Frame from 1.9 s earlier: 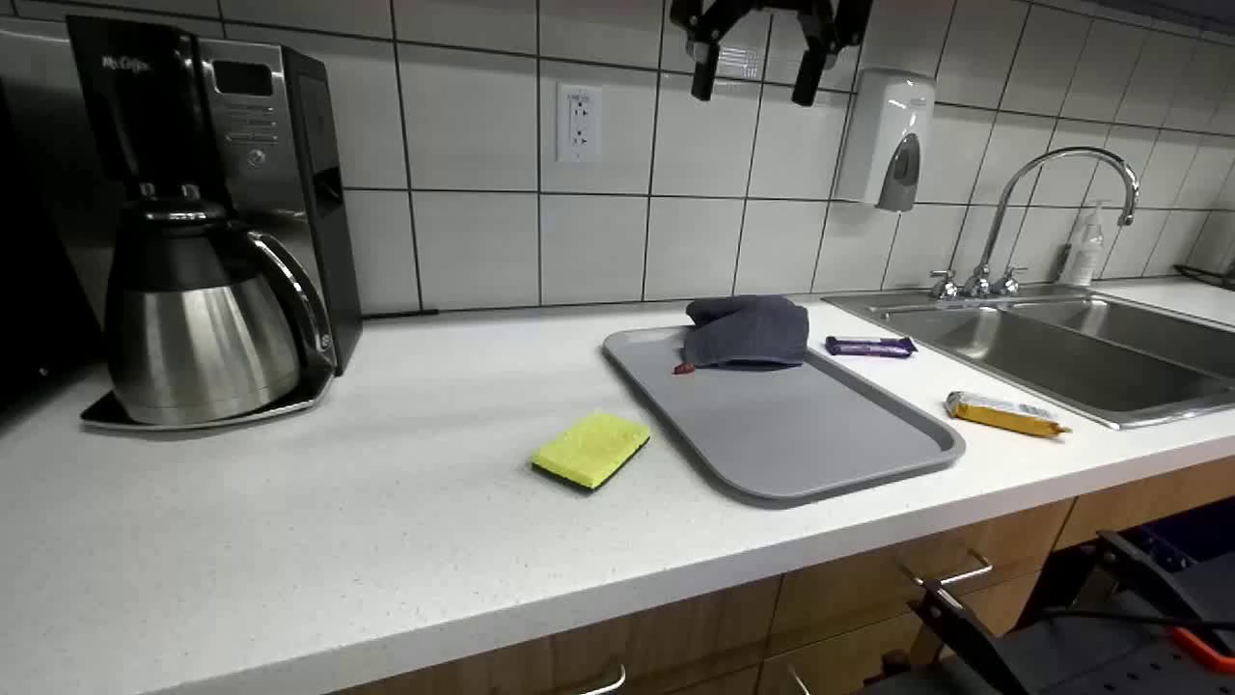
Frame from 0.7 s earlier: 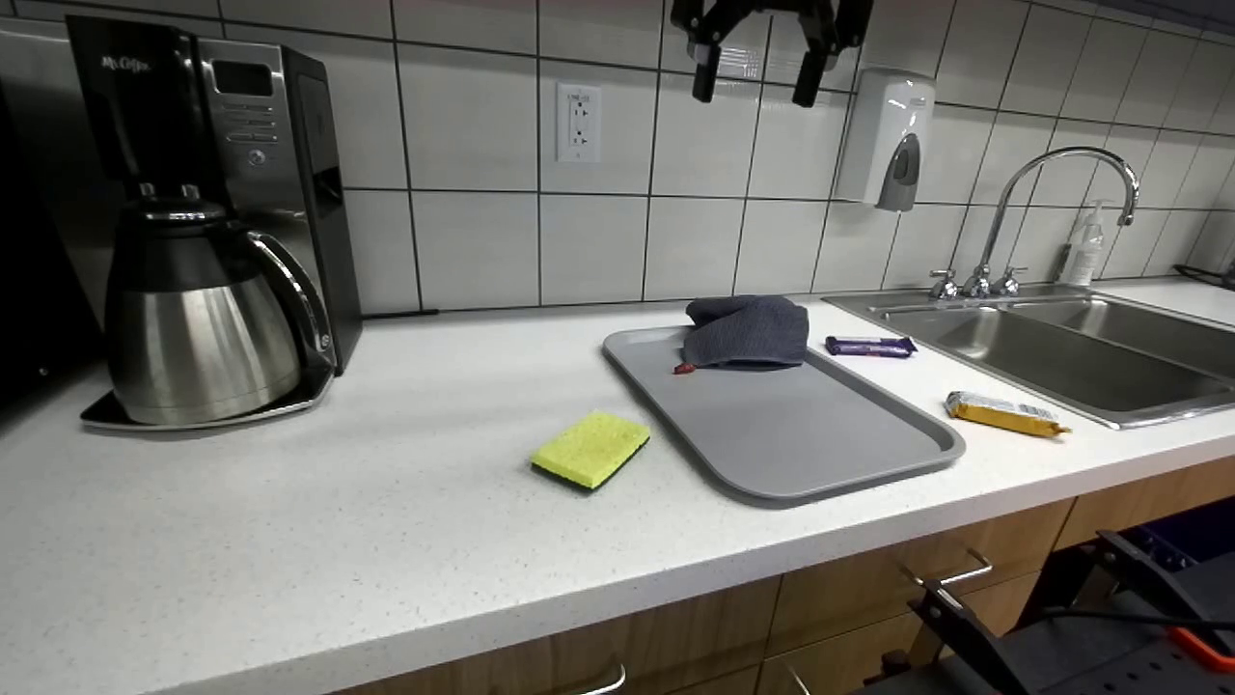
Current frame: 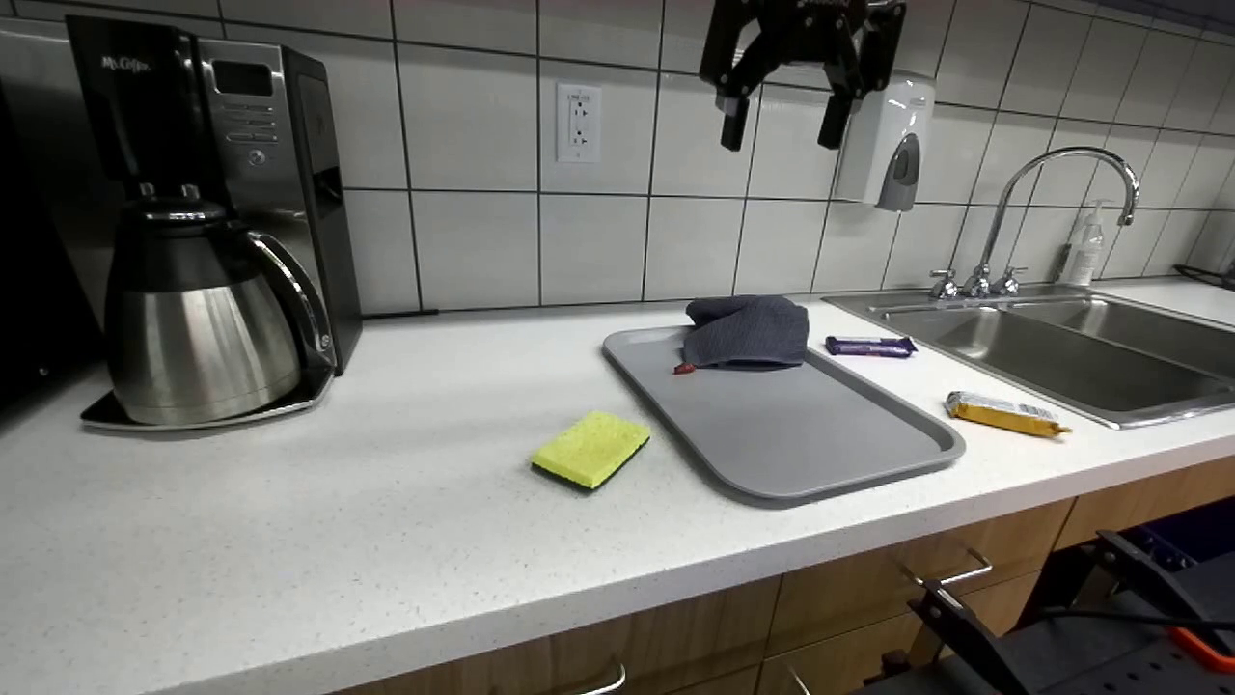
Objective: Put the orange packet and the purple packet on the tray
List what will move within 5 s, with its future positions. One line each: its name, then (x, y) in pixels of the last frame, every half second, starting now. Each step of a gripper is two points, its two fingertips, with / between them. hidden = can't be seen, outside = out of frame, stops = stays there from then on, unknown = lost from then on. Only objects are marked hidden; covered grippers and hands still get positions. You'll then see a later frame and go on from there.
gripper: (821, 144)/(734, 148) (856, 182)/(773, 193) (888, 201)/(809, 213) (919, 225)/(846, 239) (934, 234)/(865, 248) (934, 234)/(865, 248) (956, 234)/(893, 247) (1008, 245)/(953, 261) (1029, 283)/(983, 303) (1039, 332)/(1002, 355) (1041, 361)/(1019, 391)

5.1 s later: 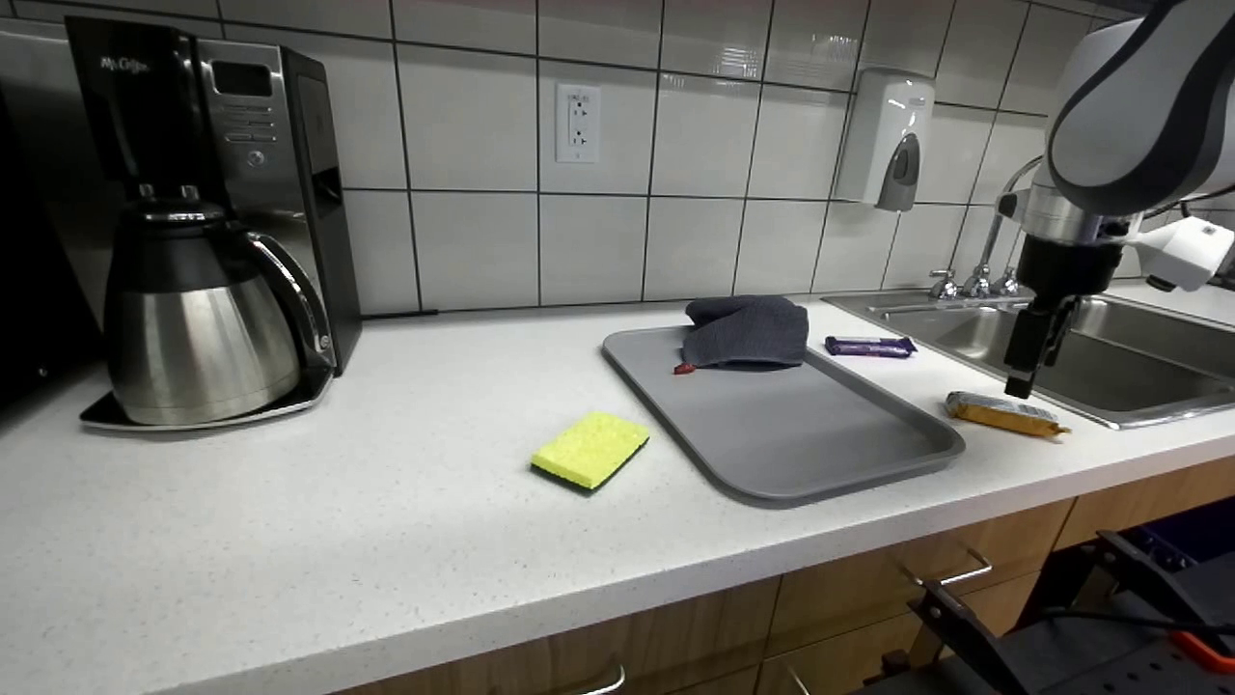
gripper: (1038, 363)/(1020, 395) (1032, 377)/(1022, 410) (1030, 385)/(1024, 420) (1029, 386)/(1024, 421) (1024, 390)/(1019, 425) (1011, 395)/(1012, 431) stops

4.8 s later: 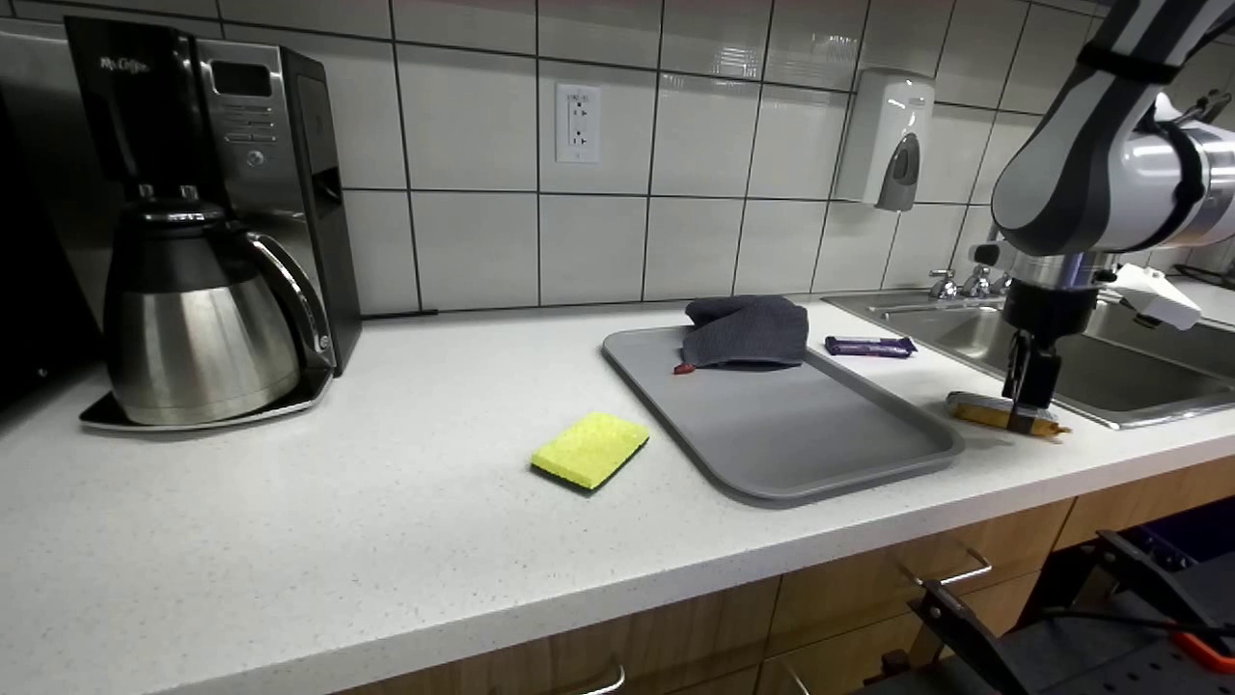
orange snack packet: (1005, 413) (1005, 412) (1000, 408) (987, 399) (974, 391) (957, 387) (932, 396) (894, 399) (874, 404) (868, 412) (863, 419)
gripper: (1009, 398)/(1020, 431) (1006, 412)/(1011, 428) (1003, 405)/(1008, 420) (999, 388)/(1004, 404) (980, 385)/(985, 401) (962, 385)/(959, 400) (938, 396)/(932, 410) (899, 398)/(889, 412) (880, 400)/(868, 414) (875, 409)/(864, 424) (875, 409)/(858, 431)

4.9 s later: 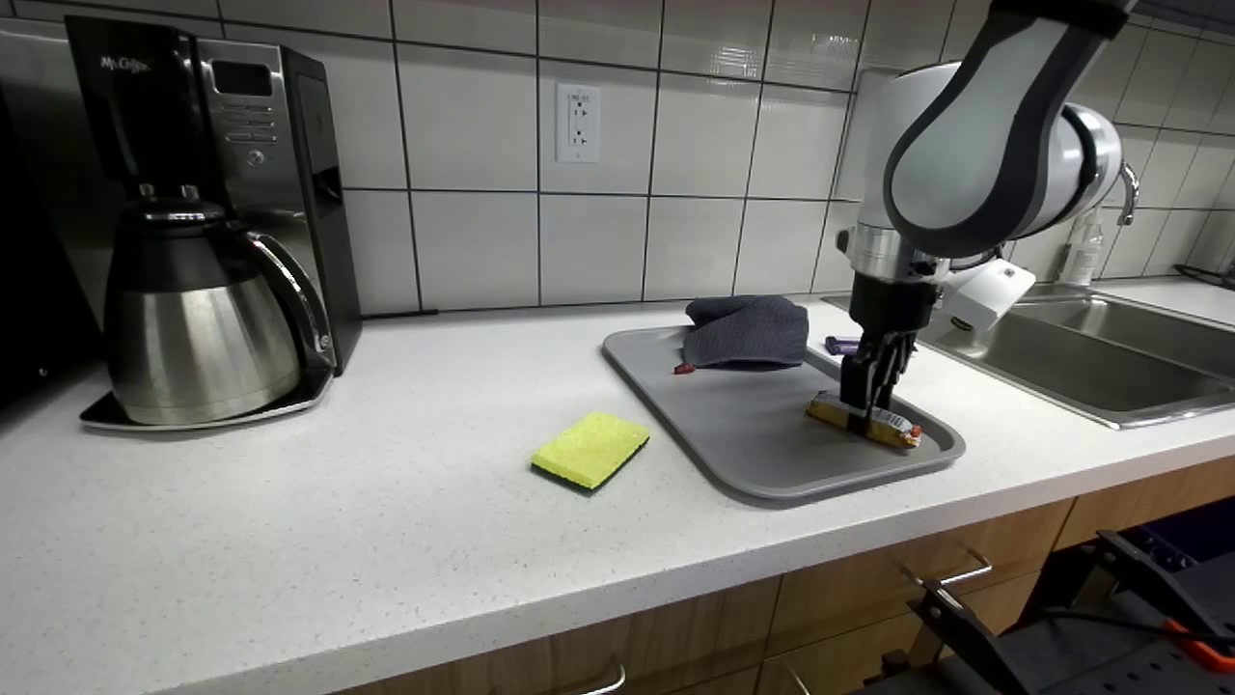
gripper: (874, 411)/(859, 431) (886, 389)/(861, 420) (917, 362)/(888, 390) (943, 344)/(909, 368) (949, 330)/(911, 351) (953, 328)/(913, 347) (938, 335)/(894, 348) (925, 336)/(877, 345) (915, 335)/(862, 337) stops

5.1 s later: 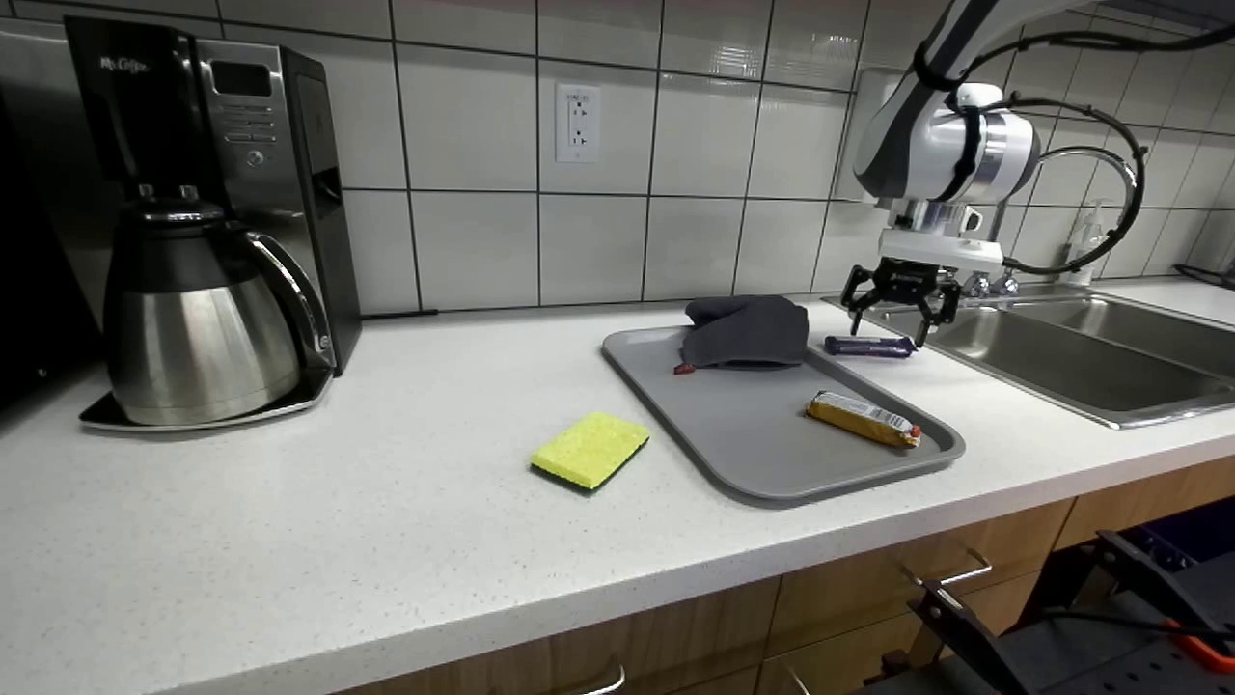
gripper: (916, 345)/(856, 336) (916, 346)/(856, 337) (916, 346)/(856, 337) (918, 349)/(857, 335) (908, 345)/(851, 327) (896, 350)/(847, 330) (891, 351)/(845, 330) (888, 356)/(845, 336) (880, 356)/(848, 340) (869, 353)/(855, 346) (873, 345)/(860, 339)

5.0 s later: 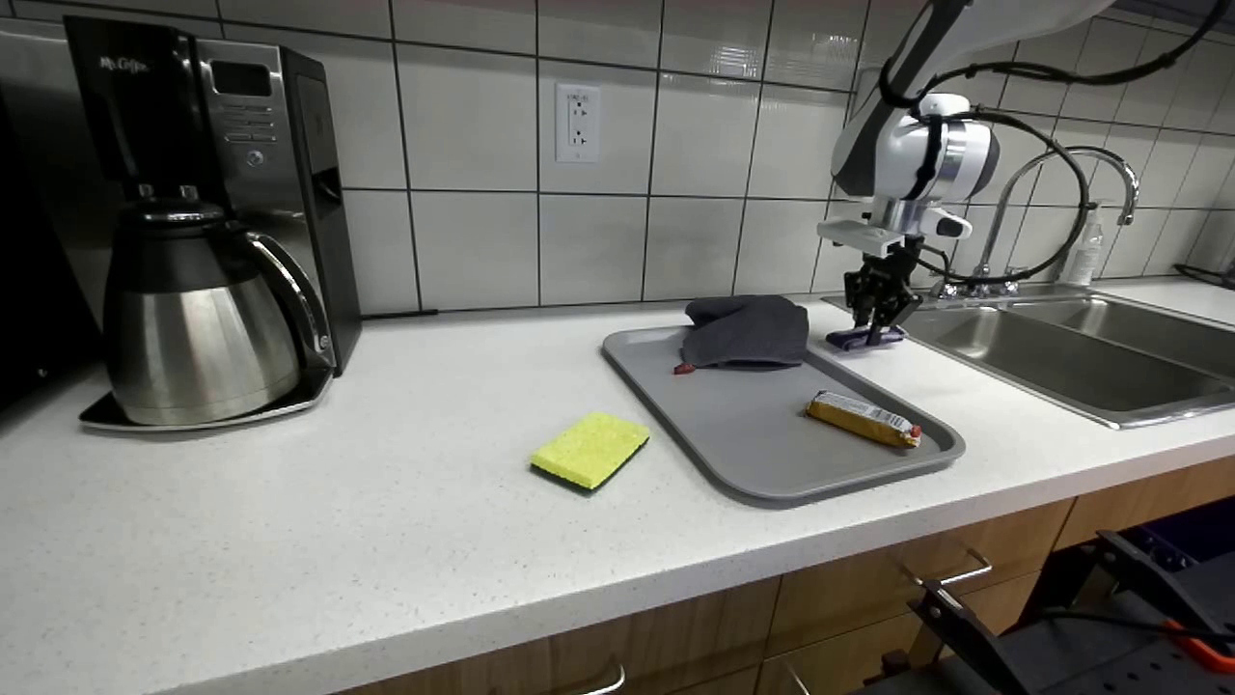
purple snack packet: (864, 336) (870, 327) (863, 324) (855, 330) (833, 345) (810, 361) (795, 373) (797, 378) stops
gripper: (873, 345)/(860, 339) (877, 335)/(863, 328) (872, 333)/(857, 326) (865, 338)/(848, 332) (851, 353)/(832, 347) (825, 372)/(806, 365) (807, 381)/(789, 375) (813, 385)/(788, 377) (833, 382)/(778, 364) (857, 364)/(795, 346) (920, 334)/(845, 318)

